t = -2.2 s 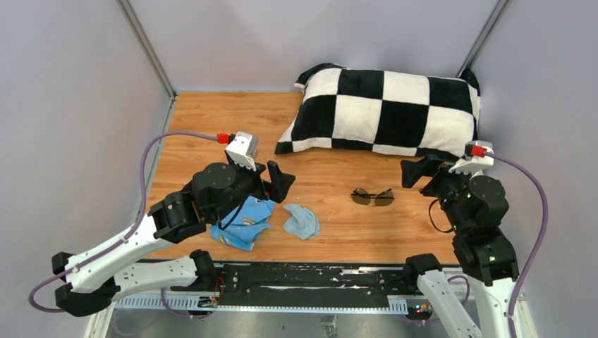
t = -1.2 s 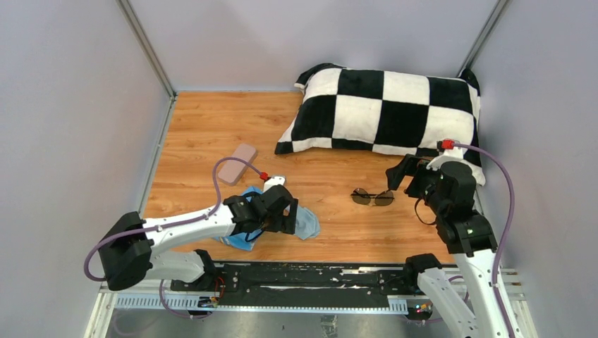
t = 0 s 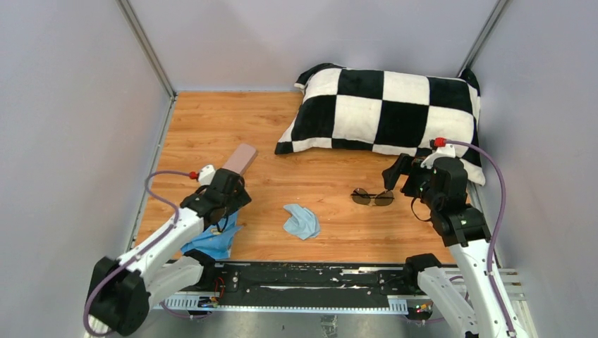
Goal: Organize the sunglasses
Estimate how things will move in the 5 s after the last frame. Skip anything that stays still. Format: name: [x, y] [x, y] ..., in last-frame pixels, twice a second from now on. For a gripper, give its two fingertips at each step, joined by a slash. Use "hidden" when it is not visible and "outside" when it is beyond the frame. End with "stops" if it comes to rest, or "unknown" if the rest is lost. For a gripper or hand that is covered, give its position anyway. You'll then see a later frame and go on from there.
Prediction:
pink glasses case: [237, 164] [237, 164] [237, 164] [237, 164] [236, 164] [254, 174] [276, 185] [287, 190] [287, 190] [297, 179] [321, 168]
robot's left gripper: [222, 212]/[245, 198] [223, 162]/[250, 158] [229, 155]/[254, 161] [226, 164]/[250, 170] [228, 165]/[247, 168] [256, 180]/[275, 183] [276, 191]/[300, 194] [275, 189]/[299, 194] [278, 190]/[297, 194] [286, 181]/[305, 185] [319, 169]/[330, 173]
robot's right gripper: [384, 172]/[411, 177] [382, 171]/[409, 175] [381, 171]/[408, 175] [379, 171]/[405, 174] [378, 171]/[404, 174] [375, 172]/[400, 175] [370, 176]/[394, 180] [366, 182]/[388, 187] [365, 183]/[388, 187] [359, 182]/[380, 185] [347, 170]/[356, 164]

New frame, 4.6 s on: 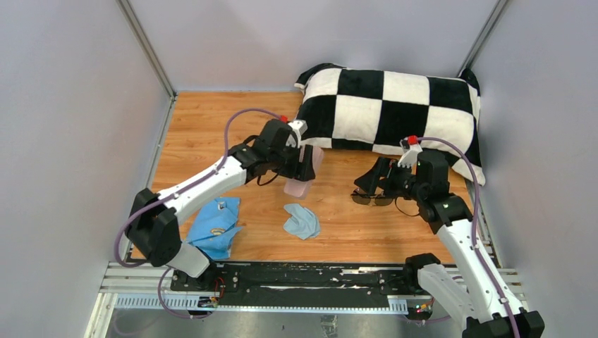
pink glasses case: [304, 172] [325, 167] [325, 166] [326, 164] [326, 162] [325, 161] [322, 160] [318, 157] [313, 154] [306, 168] [298, 183]
robot's left gripper: [297, 172]/[315, 177] [322, 168]/[331, 172] [324, 167]/[331, 171] [325, 165]/[332, 168] [324, 164]/[330, 167] [323, 163]/[330, 165] [321, 162]/[328, 164] [315, 158]/[321, 159] [308, 152]/[315, 152] [300, 172]/[311, 170] [295, 185]/[307, 183]
robot's right gripper: [355, 181]/[375, 183] [346, 169]/[352, 162] [342, 166]/[341, 157] [339, 159]/[336, 150] [335, 156]/[327, 149] [329, 154]/[322, 149] [327, 153]/[321, 149] [324, 149]/[317, 146] [322, 147]/[315, 145] [315, 162]/[312, 164] [311, 174]/[314, 180]

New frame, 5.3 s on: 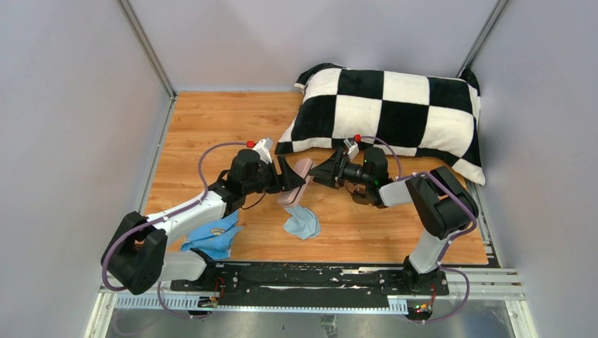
pink glasses case: [296, 182] [297, 184] [300, 186] [301, 187] [302, 187] [303, 187] [304, 187] [305, 188] [307, 190] [309, 192] [306, 182]
robot's left gripper: [292, 184]/[305, 181] [293, 184]/[306, 182] [295, 185]/[308, 184] [296, 185]/[309, 184] [296, 184]/[309, 183] [296, 184]/[308, 183] [297, 184]/[307, 183] [297, 184]/[307, 184] [297, 185]/[307, 185] [298, 177]/[298, 177] [289, 165]/[291, 165]
robot's right gripper: [308, 172]/[313, 179] [300, 177]/[305, 183] [301, 181]/[304, 183] [303, 183]/[304, 185] [304, 183]/[305, 184] [306, 183]/[307, 184] [307, 183]/[308, 184] [308, 184]/[309, 184] [309, 184]/[310, 185] [315, 191]/[316, 191] [310, 176]/[312, 176]

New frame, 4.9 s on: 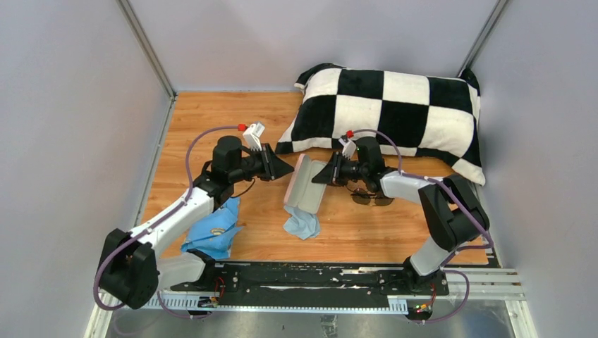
pink glasses case: [306, 184] [303, 175] [301, 173] [302, 173] [302, 173] [302, 174] [304, 177] [307, 178] stops
robot's left gripper: [292, 168]/[293, 168] [281, 169]/[283, 169] [279, 170]/[281, 171] [279, 172]/[281, 172] [278, 172]/[282, 173] [274, 175]/[279, 175] [274, 176]/[279, 176] [274, 178]/[279, 178] [269, 188]/[274, 188] [275, 196]/[284, 197] [247, 203]/[257, 202]
robot's right gripper: [312, 180]/[314, 181] [310, 173]/[312, 174] [309, 172]/[316, 177] [314, 176]/[325, 183] [312, 173]/[320, 175] [306, 182]/[307, 182] [312, 197]/[313, 197] [313, 191]/[316, 191] [323, 189]/[331, 188] [364, 181]/[375, 182] [319, 225]/[330, 220]

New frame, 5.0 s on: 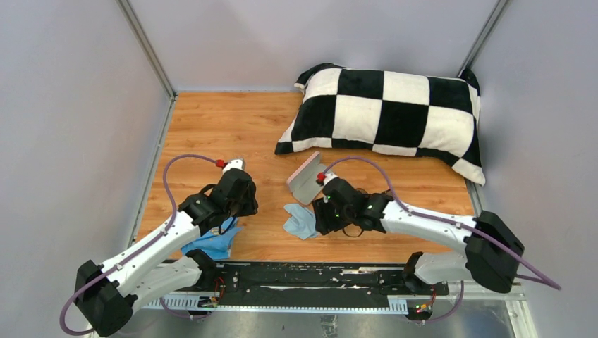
pale blue cleaning cloth: [302, 221] [302, 221] [304, 222] [307, 223] [307, 224] [305, 226] [302, 223] [300, 222] [299, 223] [302, 225] [310, 231]
robot's left gripper: [247, 205]/[257, 204] [258, 216]/[268, 215] [267, 226]/[277, 227] [283, 233]/[292, 233] [292, 229]/[294, 229] [294, 235]/[294, 235] [293, 231]/[293, 231] [285, 225]/[285, 225] [286, 223]/[286, 223] [293, 234]/[293, 234] [298, 237]/[298, 237]
robot's right gripper: [316, 228]/[328, 222] [311, 232]/[318, 228] [316, 231]/[319, 229] [329, 234]/[340, 230] [333, 240]/[346, 237] [324, 239]/[334, 238] [314, 235]/[320, 234] [312, 237]/[319, 235] [313, 235]/[313, 235] [323, 238]/[323, 238] [330, 245]/[330, 245]

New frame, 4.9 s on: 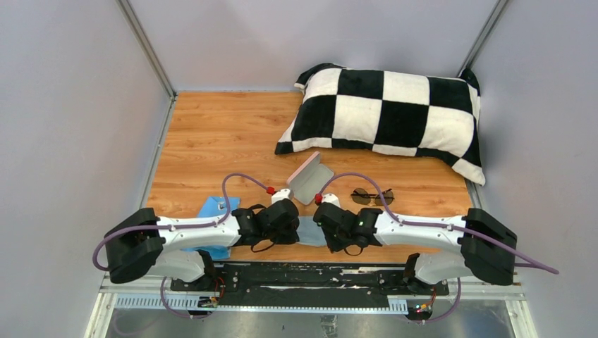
pale blue cleaning cloth: [310, 231] [308, 231] [304, 230] [304, 228] [304, 221] [304, 217] [319, 228] [321, 230] [322, 231] [321, 233] [316, 235]
robot's left gripper: [298, 238]/[298, 238] [288, 229]/[288, 229] [284, 224]/[284, 224] [285, 224]/[285, 224] [285, 222]/[285, 222] [286, 208]/[286, 208] [301, 209]/[301, 210] [297, 204]/[308, 206] [298, 237]/[308, 238] [311, 239]/[311, 239] [294, 247]/[294, 247]
robot's right gripper: [330, 245]/[330, 245] [335, 237]/[340, 235] [326, 237]/[334, 234] [321, 230]/[322, 229] [322, 225]/[322, 225] [321, 220]/[321, 220] [338, 237]/[338, 237] [341, 239]/[342, 239] [341, 235]/[348, 234] [344, 235]/[351, 234] [336, 228]/[344, 226]

